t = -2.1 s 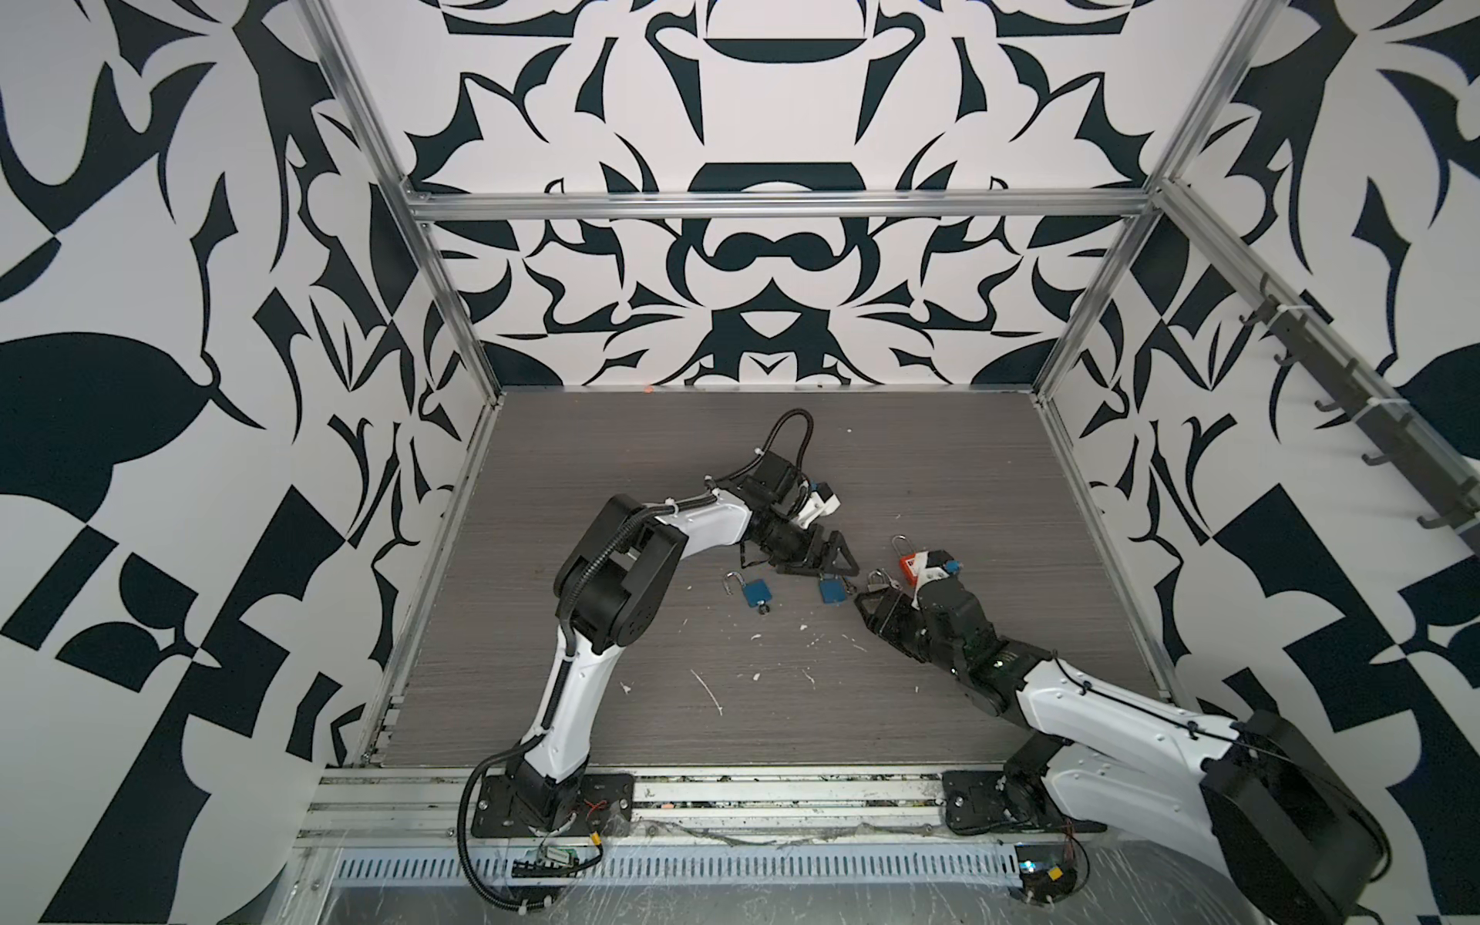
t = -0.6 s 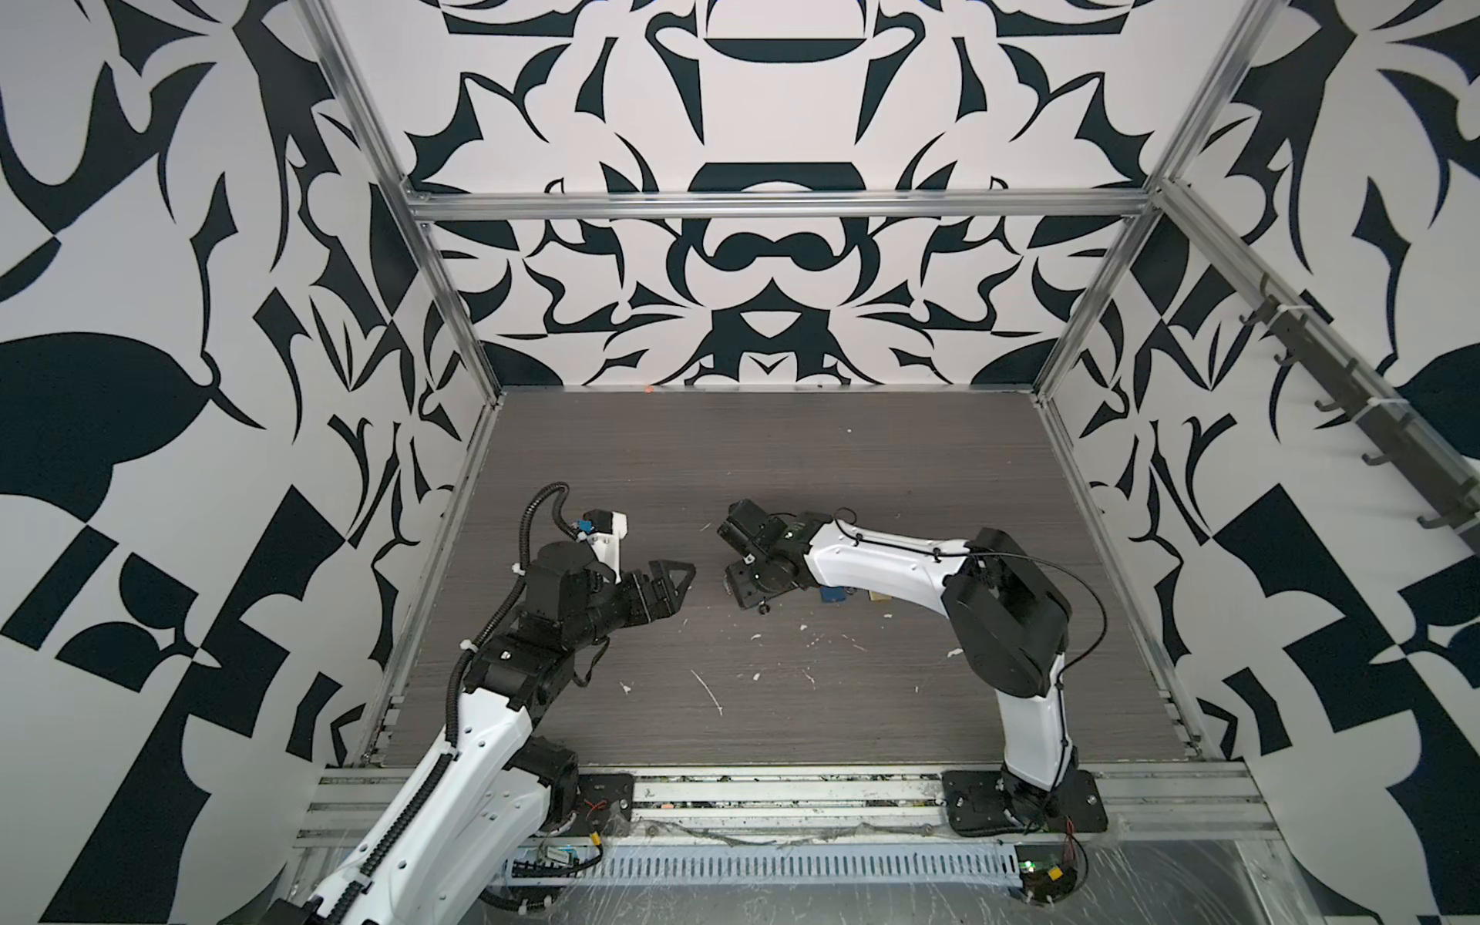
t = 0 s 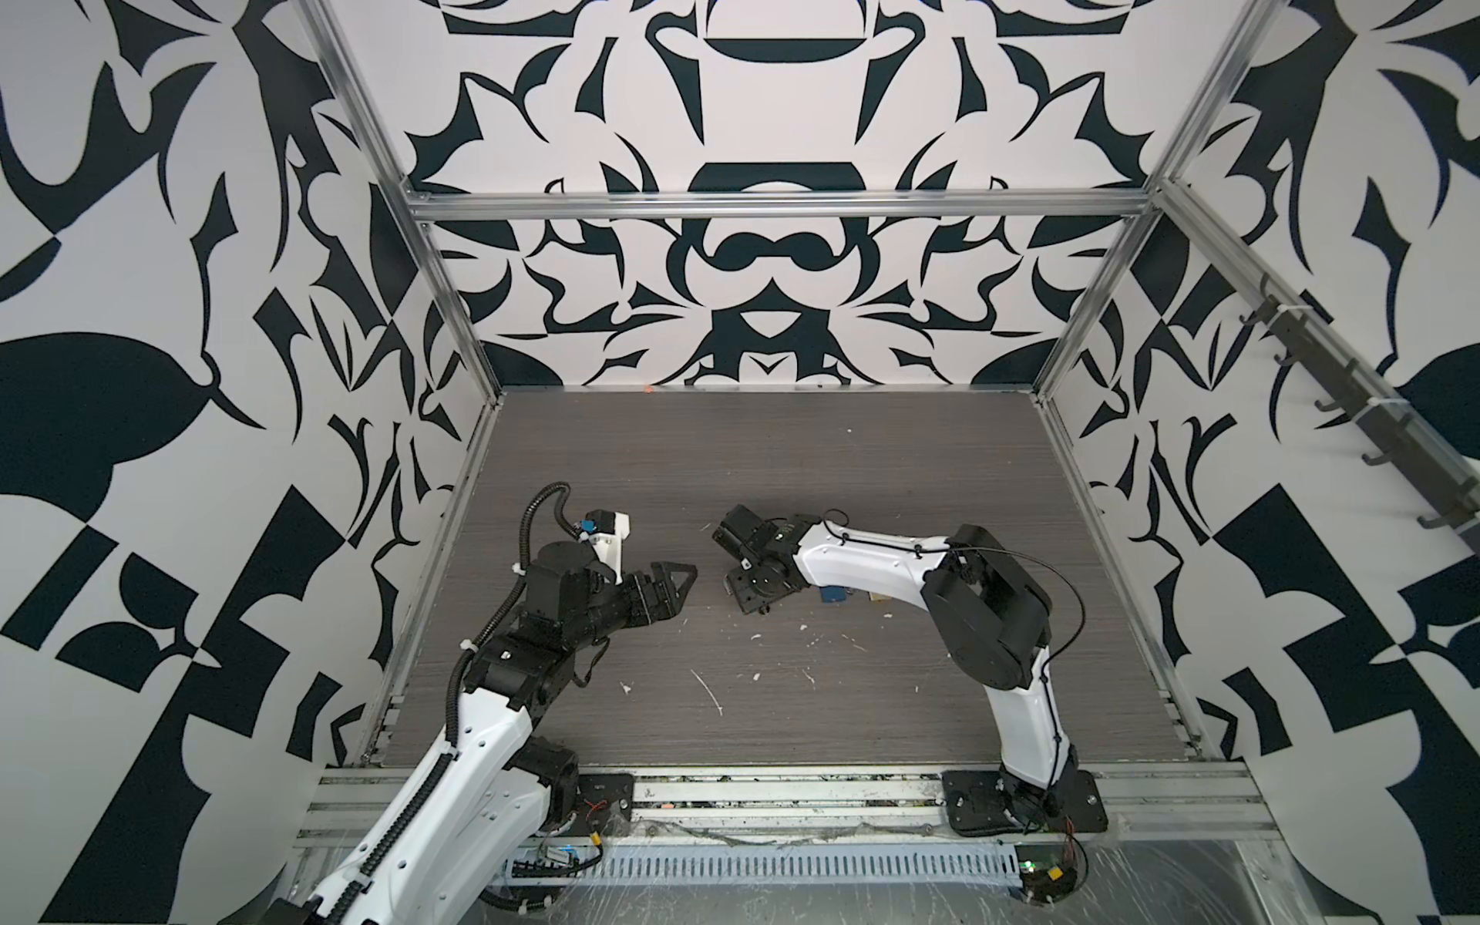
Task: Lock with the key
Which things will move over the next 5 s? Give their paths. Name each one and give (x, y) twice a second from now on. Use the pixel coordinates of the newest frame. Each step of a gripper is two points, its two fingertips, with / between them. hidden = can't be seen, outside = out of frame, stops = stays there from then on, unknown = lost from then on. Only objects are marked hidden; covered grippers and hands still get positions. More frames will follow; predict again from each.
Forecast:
small silver key: (765, 608) hidden hidden hidden hidden hidden hidden hidden hidden hidden (752, 580)
robot's left gripper: (652, 579)/(696, 571) (652, 582)/(696, 574) (652, 583)/(695, 575) (655, 596)/(697, 584) (679, 596)/(713, 583) (705, 575)/(727, 566) (715, 575)/(728, 568) (721, 576)/(727, 572) (725, 574)/(727, 572) (724, 562)/(726, 561) (724, 542)/(726, 540)
robot's right gripper: (743, 597)/(771, 584) (740, 603)/(766, 589) (741, 603)/(763, 592) (745, 607)/(764, 597) (742, 602)/(760, 591) (739, 601)/(756, 590) (738, 601)/(756, 590) (738, 598)/(756, 587) (737, 597)/(756, 586) (738, 587)/(765, 572) (773, 583)/(796, 568)

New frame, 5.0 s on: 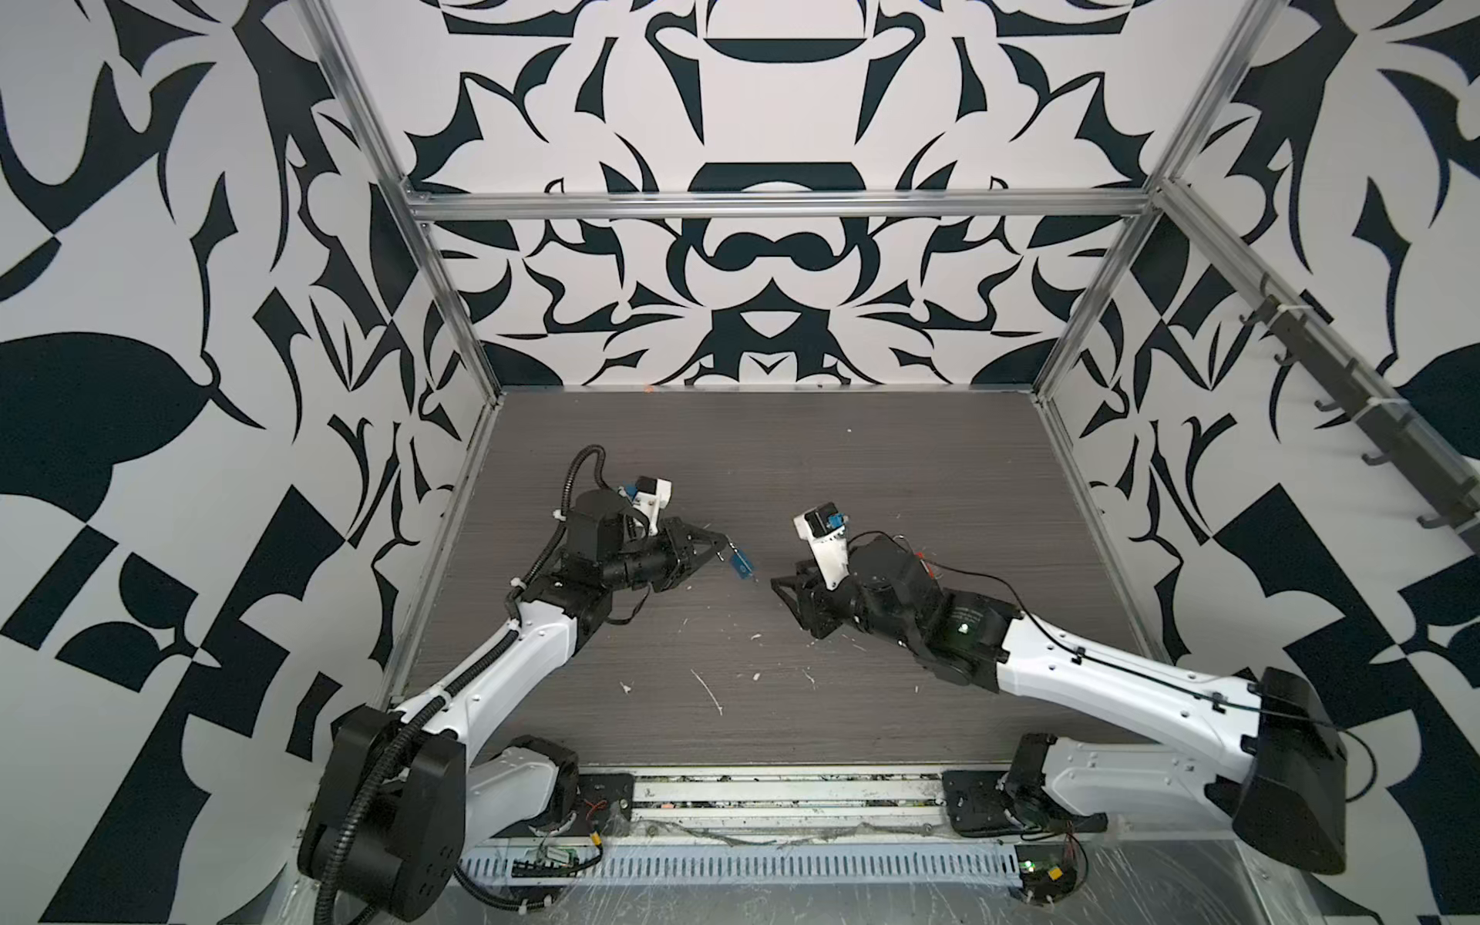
small silver key: (752, 580) (755, 574) hidden hidden hidden hidden hidden (780, 600) (784, 591) (784, 584) (784, 576)
robot's right gripper: (773, 583)/(796, 568) (752, 585)/(774, 566) (736, 571)/(754, 555) (738, 566)/(747, 559) (735, 564)/(748, 555) (737, 559)/(743, 555) (760, 566)/(763, 565) (758, 587)/(759, 587) (764, 575)/(766, 575) stops

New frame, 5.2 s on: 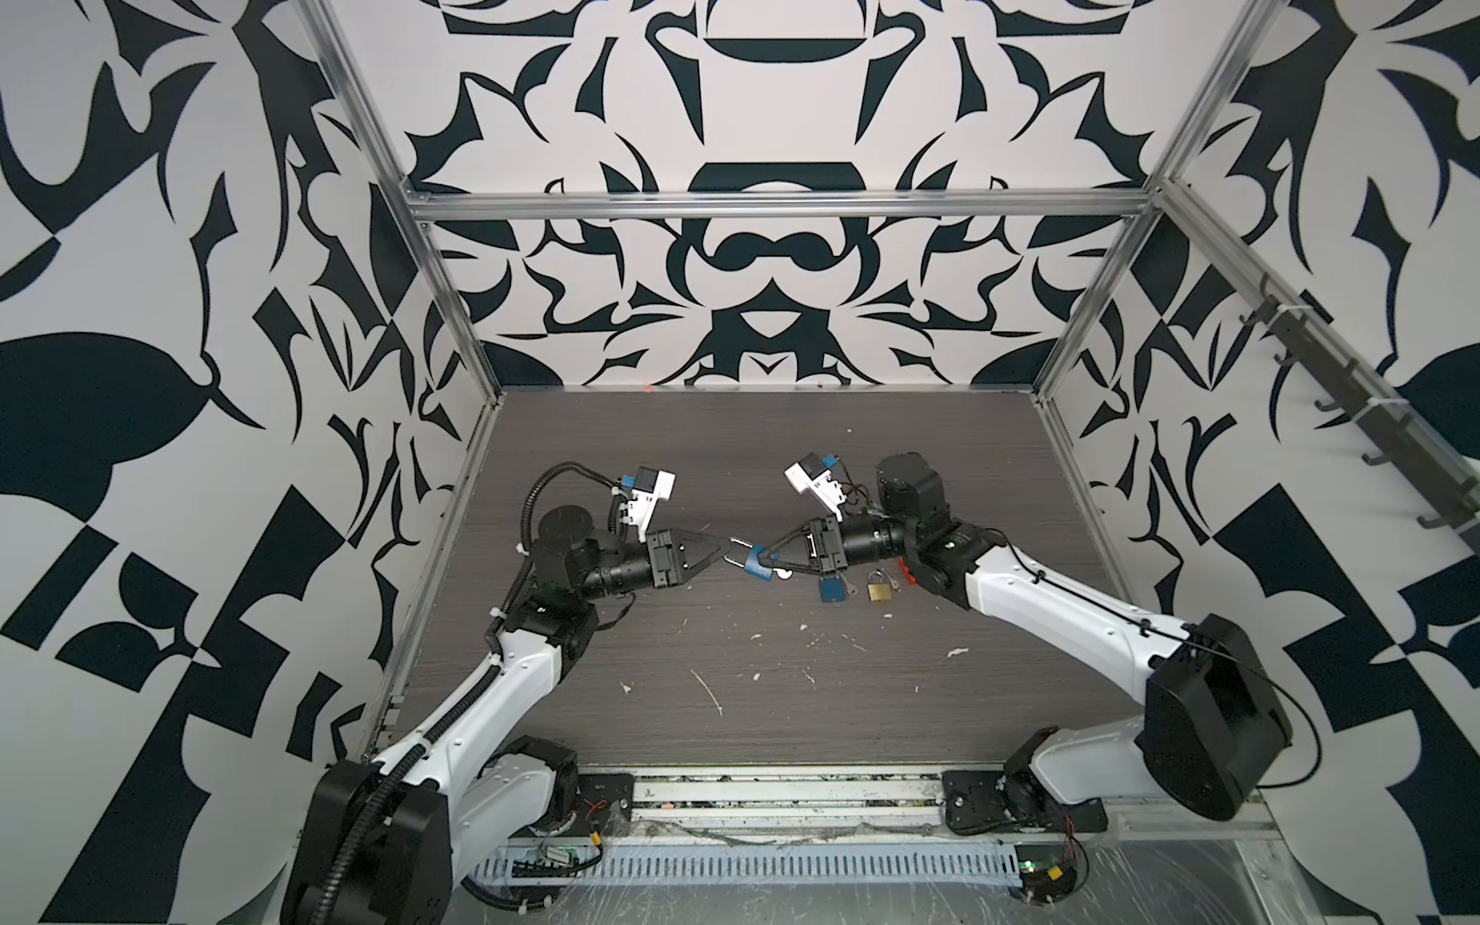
blue padlock: (754, 560) (752, 547) (756, 536) (759, 537) (761, 546) (756, 536) (745, 530) (765, 536) stops
small silver key: (784, 573) (782, 561) (784, 544) (780, 514) (789, 527) (784, 523) (772, 518) hidden hidden hidden hidden
robot's left gripper: (731, 547)/(732, 547) (735, 537)/(736, 536) (739, 533)/(740, 532) (746, 554)/(748, 553) (737, 553)/(738, 552) (737, 544)/(738, 543) (735, 534)/(736, 532) (750, 536)/(751, 535) (753, 539)/(754, 538) stops
robot's right gripper: (758, 560)/(760, 561) (756, 549)/(758, 550) (760, 527)/(761, 529) (761, 513)/(762, 514) (767, 525)/(768, 526) (760, 521)/(761, 522) (750, 516)/(752, 518) (758, 538)/(761, 542) (767, 541)/(770, 547) stops

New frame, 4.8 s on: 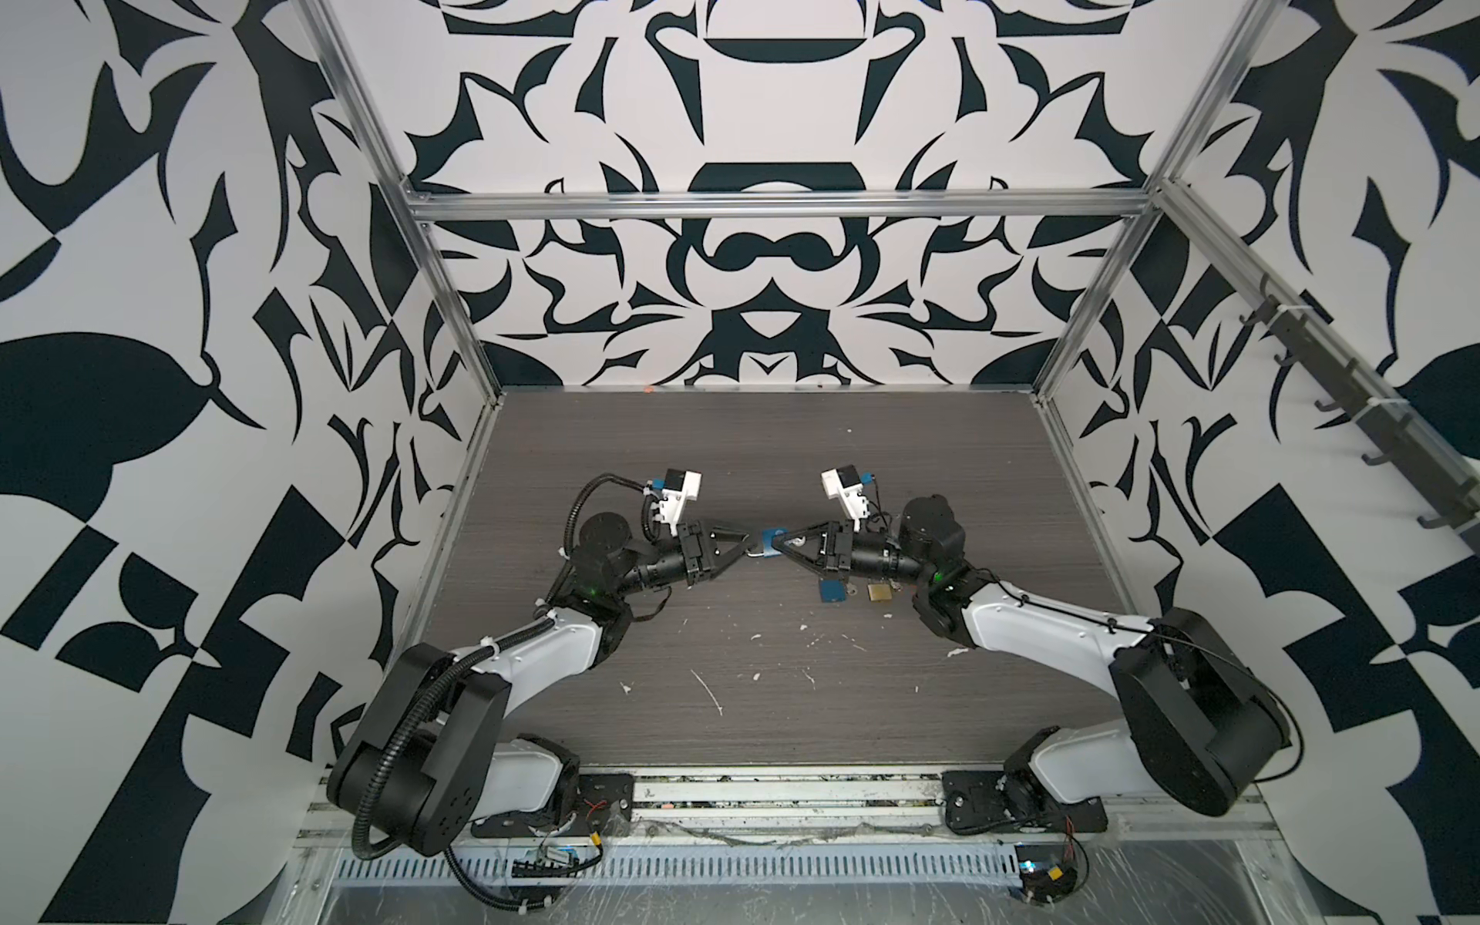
blue padlock: (765, 543) (771, 542) (775, 544) (777, 548) (779, 550) (779, 550) (781, 552) (781, 553) (777, 555) (765, 565) (752, 575)
small silver key: hidden hidden hidden hidden (806, 548) (805, 548) (806, 548) (820, 542) (837, 534) hidden hidden
robot's left gripper: (756, 541)/(760, 534) (766, 541)/(768, 536) (772, 535)/(772, 533) (774, 547)/(774, 544) (778, 548)/(778, 545) (779, 548)/(779, 545) (779, 547)/(779, 544) (781, 549)/(781, 546) (771, 549)/(773, 546) (747, 560)/(752, 559) (737, 573)/(743, 572)
robot's right gripper: (773, 543)/(774, 545) (772, 541)/(773, 543) (773, 535)/(774, 538) (810, 533)/(817, 539) (810, 545)/(813, 548) (806, 544)/(808, 546) (806, 544)/(806, 544) (829, 539)/(829, 539) (849, 528)/(849, 528) (818, 567)/(818, 567) (810, 577)/(810, 577)

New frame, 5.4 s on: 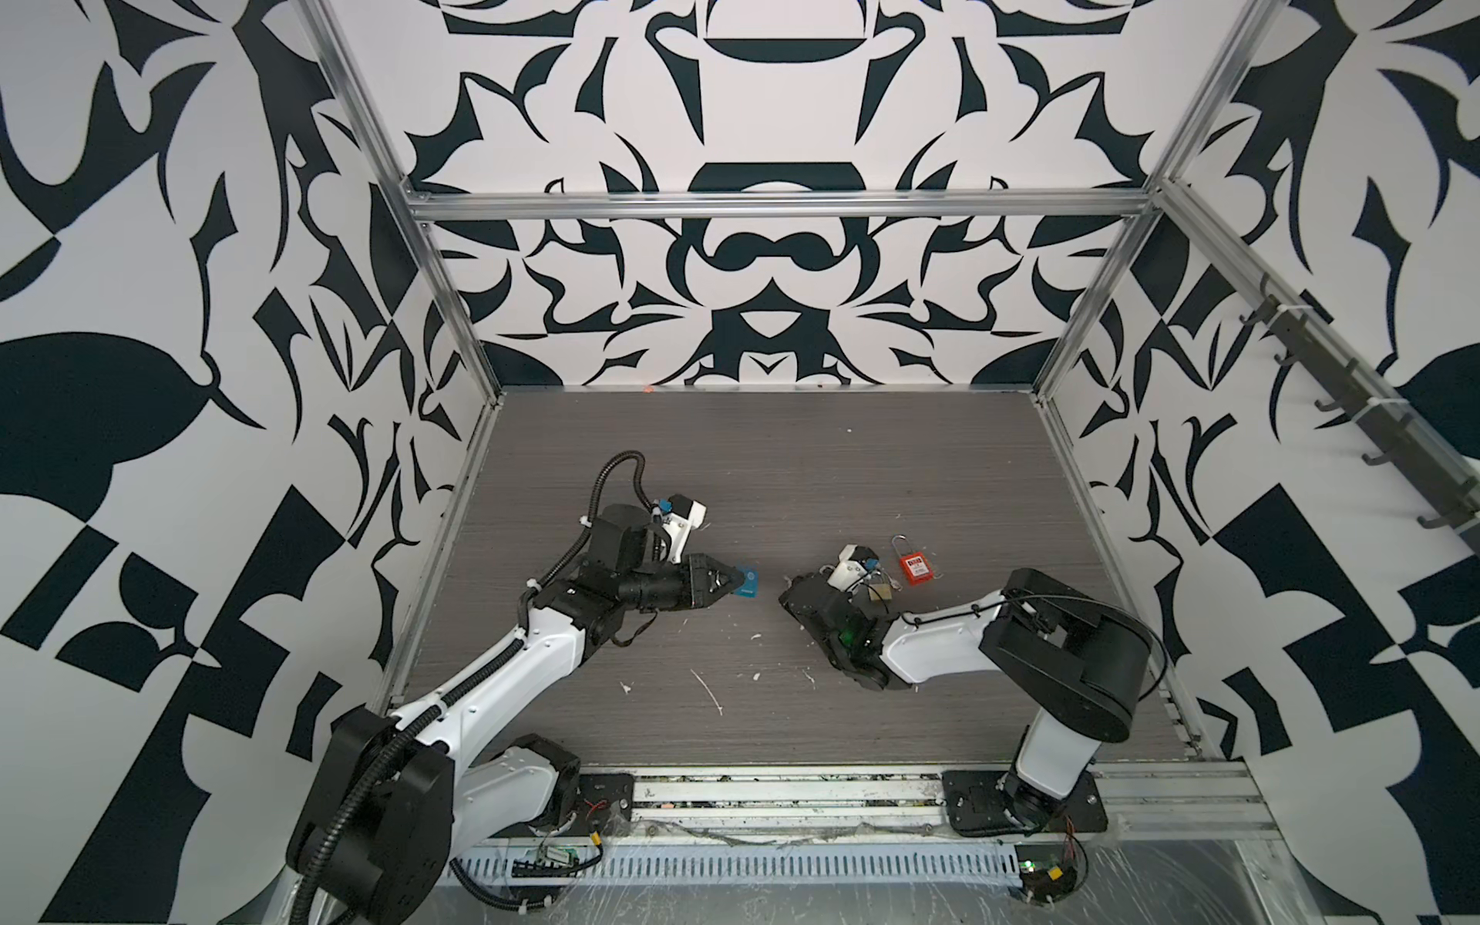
blue padlock: (742, 583) (745, 586) (757, 580) (757, 607) stops
robot's left gripper: (737, 579)/(743, 578) (739, 587)/(745, 586) (764, 566)/(769, 567) (757, 604)/(763, 605) (720, 552)/(762, 570) (590, 547)/(651, 551) (537, 545)/(597, 533) (555, 523)/(612, 518) stops
robot's right gripper: (797, 579)/(798, 581) (794, 570)/(805, 580) (808, 571)/(823, 577) (829, 578)/(843, 584) (816, 580)/(828, 585) (864, 511)/(919, 515) (935, 548)/(995, 546) (935, 529)/(994, 530) (939, 528)/(997, 530) (938, 529)/(996, 532) (927, 534)/(984, 532)

